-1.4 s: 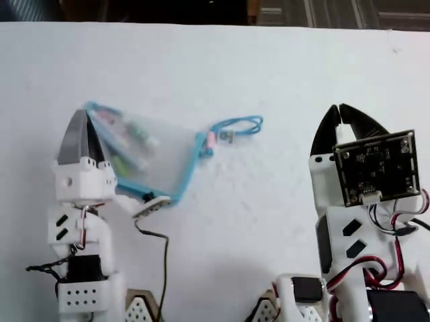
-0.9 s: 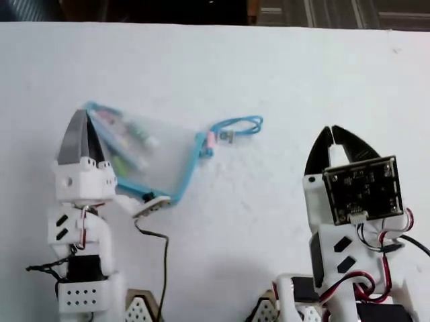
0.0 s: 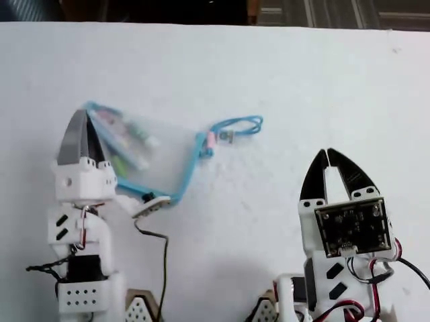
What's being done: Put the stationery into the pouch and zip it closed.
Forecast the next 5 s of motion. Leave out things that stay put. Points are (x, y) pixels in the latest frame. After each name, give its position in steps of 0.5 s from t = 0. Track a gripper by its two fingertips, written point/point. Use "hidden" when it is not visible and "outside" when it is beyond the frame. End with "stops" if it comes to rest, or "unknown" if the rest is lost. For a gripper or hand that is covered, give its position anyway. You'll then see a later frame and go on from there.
left gripper: (81, 110)/(85, 110) (82, 116)/(85, 115) (88, 127)/(91, 126) (92, 143)/(95, 142) (96, 170)/(99, 169) (98, 187)/(102, 186) stops
right gripper: (323, 149)/(329, 148) (321, 150)/(327, 150) (313, 160)/(317, 159) (303, 182)/(306, 182) (294, 208)/(298, 208) (287, 225)/(291, 225) stops

